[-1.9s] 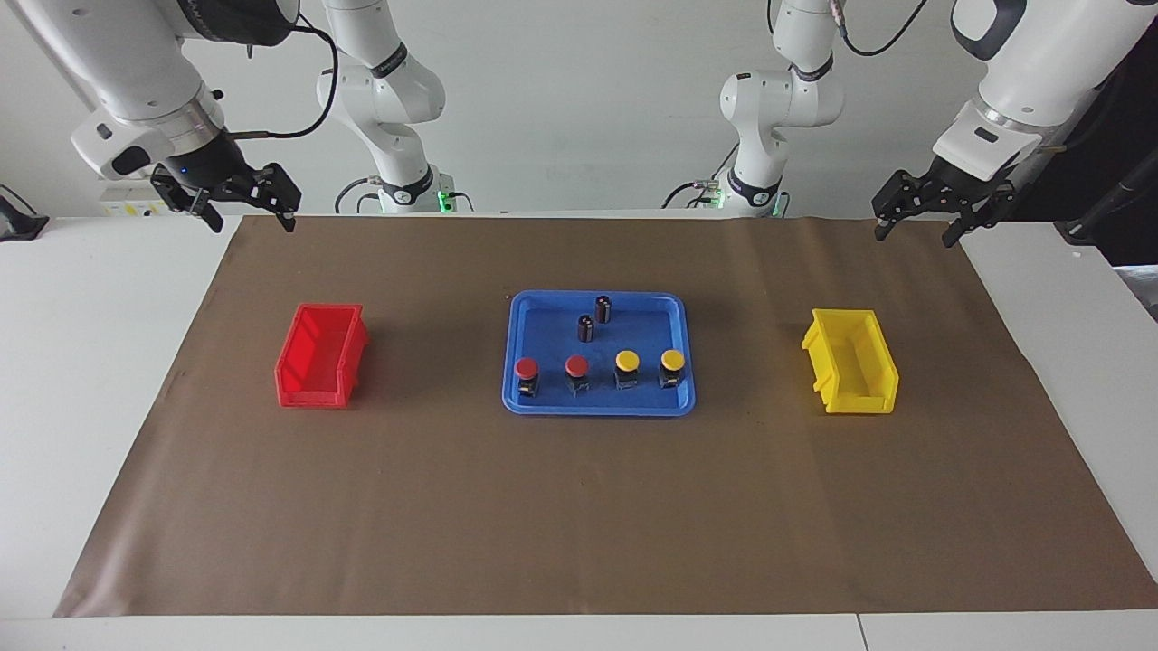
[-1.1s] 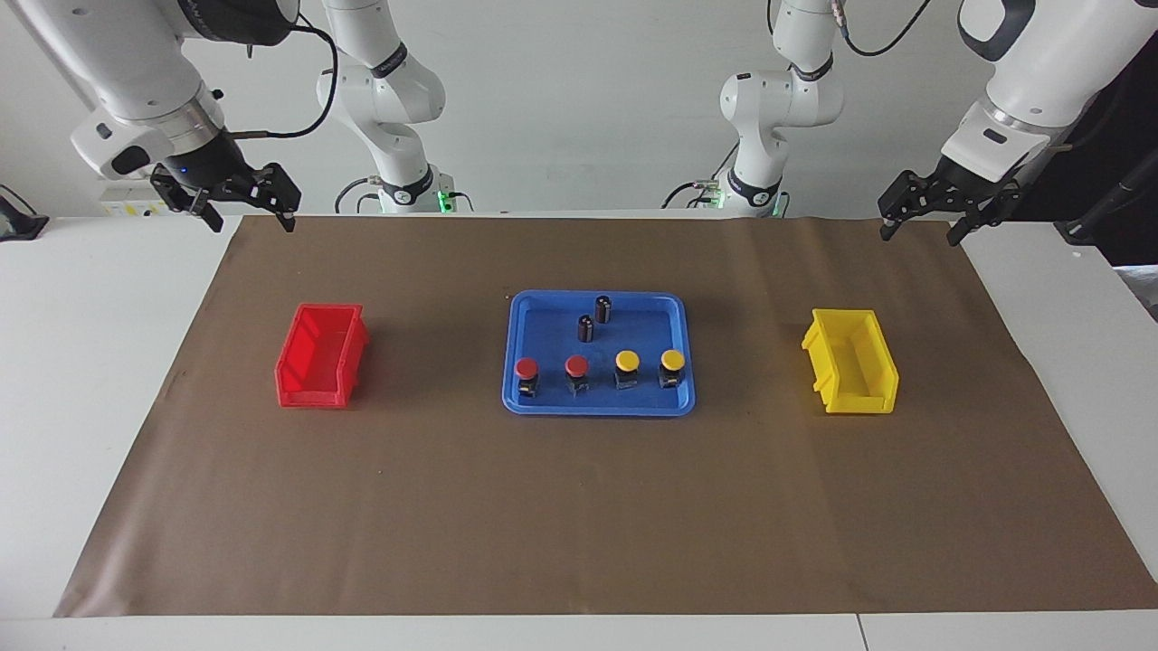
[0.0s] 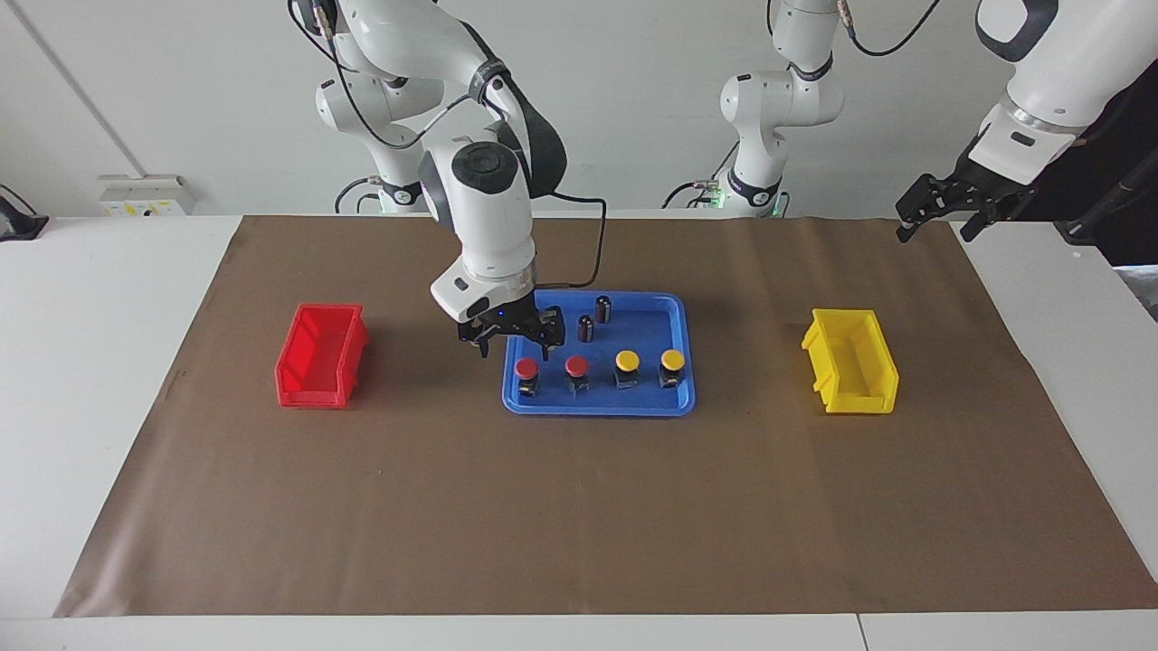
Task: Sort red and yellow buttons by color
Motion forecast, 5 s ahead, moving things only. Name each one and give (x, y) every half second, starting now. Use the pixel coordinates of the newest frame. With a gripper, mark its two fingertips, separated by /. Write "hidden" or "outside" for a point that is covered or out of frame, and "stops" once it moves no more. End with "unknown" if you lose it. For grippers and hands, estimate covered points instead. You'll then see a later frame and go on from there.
red push button: (527, 376) (527, 376) (527, 376) (526, 376) (447, 343) (303, 303) (313, 320) (322, 335) stops
yellow push button: (671, 369) (671, 369) (671, 369) (671, 369) (671, 369) (671, 369) (671, 369) (672, 369) (684, 364) (809, 340) (867, 341)
robot's left gripper: (906, 237)/(966, 236) (903, 237)/(963, 236) (910, 237)/(969, 235) (917, 239)/(975, 236) (809, 284)/(866, 281) (675, 339)/(720, 333) (660, 360)/(700, 355) (657, 371)/(680, 367) (673, 364)/(694, 360) (799, 338)/(822, 335) (861, 337)/(883, 336)
robot's right gripper: (488, 356)/(543, 359) (496, 368)/(540, 370) (508, 368)/(547, 369) (516, 371)/(538, 371) (431, 333)/(457, 334) (287, 297)/(311, 295) (301, 315)/(324, 314) (310, 331)/(333, 329) (306, 331)/(339, 329) (294, 317)/(335, 313) (484, 333)/(530, 335)

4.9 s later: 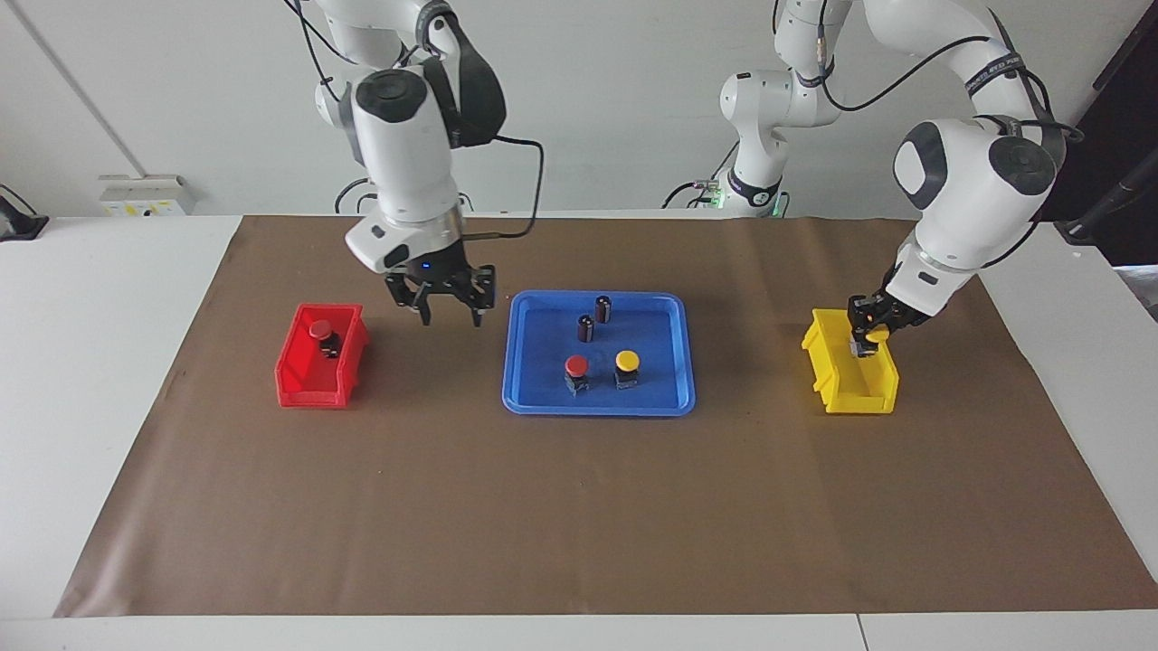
red push button: (577, 373) (577, 373) (577, 373) (577, 373) (564, 377) (401, 342) (306, 351) (309, 359) (314, 365) stops
yellow push button: (870, 342) (856, 340) (846, 341) stops
yellow push button: (626, 369) (626, 369) (626, 369) (626, 369) (626, 369) (626, 369) (626, 369) (626, 369) (627, 368) (662, 369) (786, 372)
robot's left gripper: (860, 338)/(882, 336) (844, 335)/(865, 333) (831, 341)/(851, 339) (829, 341)/(856, 339) (847, 331)/(895, 327) (809, 304)/(867, 305) (615, 342)/(665, 336) (607, 363)/(652, 356) (611, 368)/(644, 362) (628, 362)/(649, 356) (806, 373)/(830, 370)
robot's right gripper: (430, 322)/(477, 324) (560, 375)/(599, 378) (556, 378)/(592, 381) (562, 366)/(595, 368) (558, 369)/(580, 371) (394, 329)/(421, 330) (288, 344)/(313, 342) (290, 352)/(315, 350) (303, 357)/(326, 355) (307, 360)/(330, 358) (296, 358)/(335, 354)

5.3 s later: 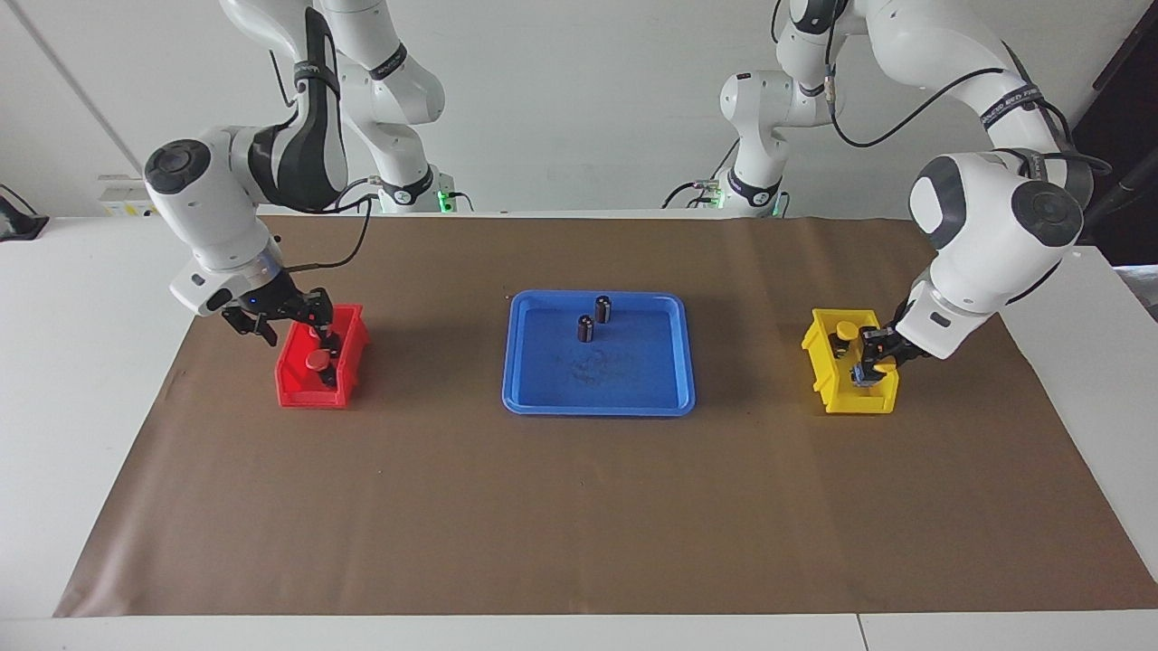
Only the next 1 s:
robot's right gripper: (274, 342)/(321, 337) (211, 263)/(278, 257) (188, 229)/(257, 229)

